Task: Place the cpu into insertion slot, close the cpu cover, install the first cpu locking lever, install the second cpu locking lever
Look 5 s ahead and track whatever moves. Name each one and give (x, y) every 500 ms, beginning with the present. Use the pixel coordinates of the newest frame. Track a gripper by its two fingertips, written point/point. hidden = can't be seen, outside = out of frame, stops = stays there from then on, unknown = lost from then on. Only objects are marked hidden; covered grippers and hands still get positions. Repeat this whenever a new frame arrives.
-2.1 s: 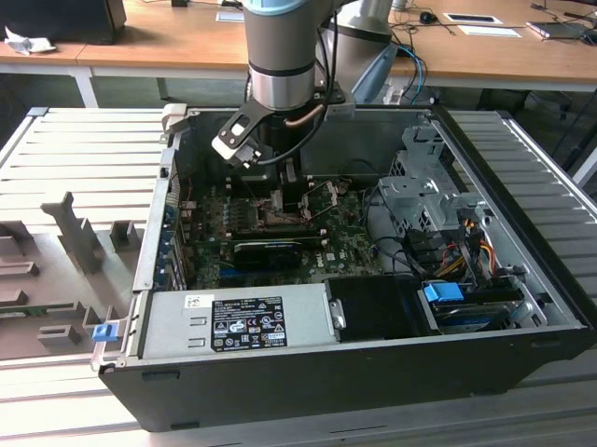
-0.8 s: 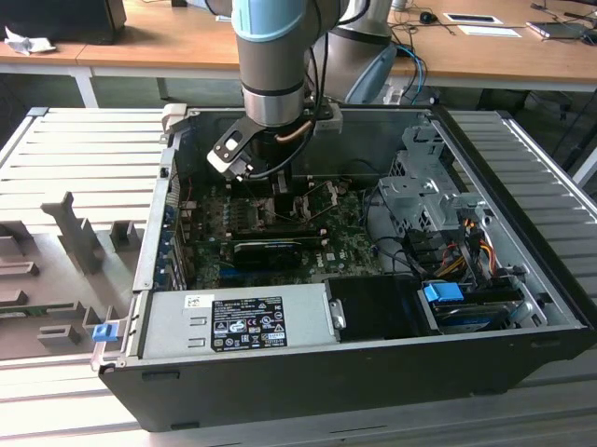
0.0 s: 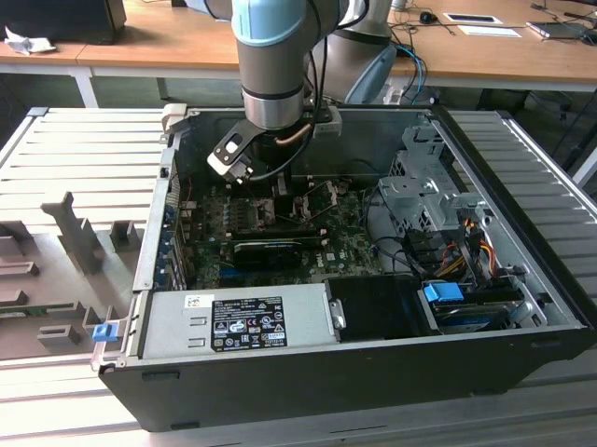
gripper: (287, 230)/(283, 210) (287, 230)/(283, 211) (287, 230)/(284, 211) (287, 231)/(284, 212) (287, 231)/(284, 212) (288, 232)/(283, 210) (288, 229)/(284, 208) (287, 225)/(285, 212) (286, 219)/(286, 216) (286, 216)/(286, 216) (293, 213)/(293, 212)

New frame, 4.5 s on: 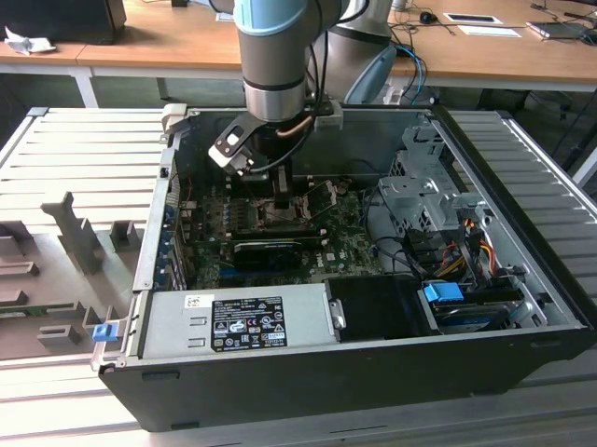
gripper: (286, 216)/(286, 216) (293, 213)/(293, 212) (293, 210)/(293, 210) (293, 207)/(293, 207) (293, 205)/(293, 205) (293, 204)/(293, 204) (293, 203)/(293, 203) (293, 202)/(293, 201) (293, 200)/(293, 200) stops

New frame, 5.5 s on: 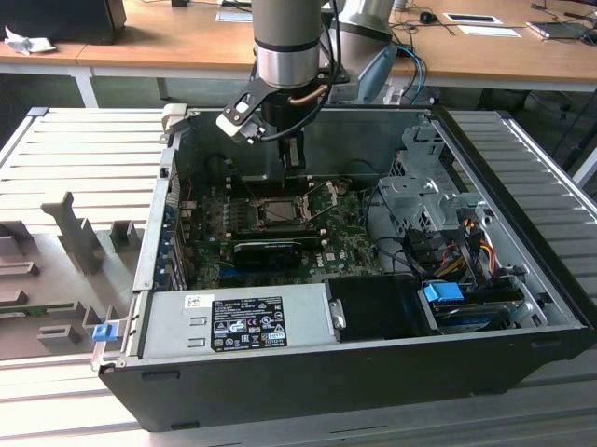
gripper: (295, 194)/(295, 194) (297, 194)/(297, 194) (298, 194)/(298, 193) (299, 194)/(299, 193) (300, 193)/(300, 193) (301, 193)/(301, 193) (302, 193)/(302, 193) (303, 193)/(303, 193) stops

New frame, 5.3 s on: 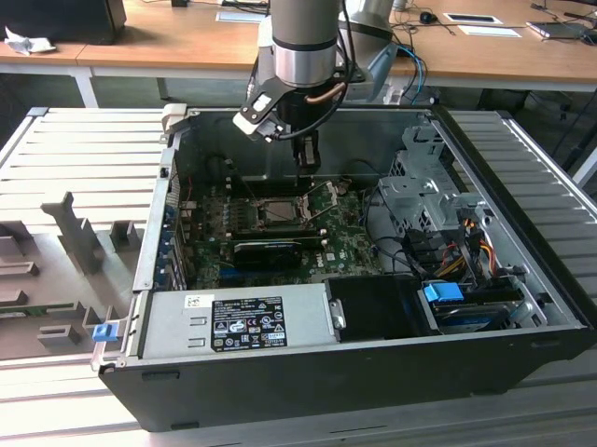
gripper: (308, 193)/(308, 192) (309, 193)/(309, 192) (310, 192)/(310, 192) (313, 192)/(313, 192) (315, 192)/(315, 192) (318, 192)/(318, 192) (323, 192)/(323, 191) (327, 191)/(327, 191) (331, 191)/(331, 191) (333, 192)/(333, 192) (340, 193)/(340, 193)

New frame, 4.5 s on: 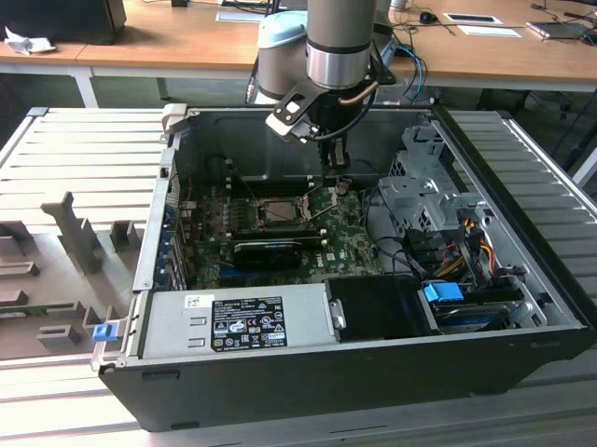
metal CPU socket cover: (319, 201) (319, 201) (319, 201) (319, 201) (319, 201) (318, 200) (317, 199) (316, 198) (308, 197) (304, 197) (298, 201)
gripper: (333, 192)/(333, 192) (340, 193)/(340, 193) (346, 193)/(346, 193) (353, 193)/(353, 193) (354, 197)/(354, 197) (347, 198)/(347, 198) (344, 199)/(344, 198) (342, 199)/(342, 199) (327, 200)/(327, 200) (321, 201)/(321, 200) (311, 202)/(311, 202)

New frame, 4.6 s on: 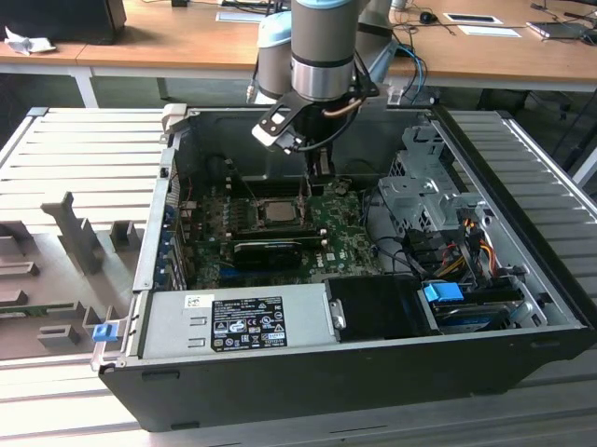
metal CPU socket cover: (303, 197) (297, 201) (291, 205) (285, 209) stops
gripper: (320, 201)/(320, 201) (310, 202)/(310, 202) (305, 206)/(304, 206) (298, 208)/(298, 208) (292, 209)/(292, 208) (289, 209)/(289, 209) stops

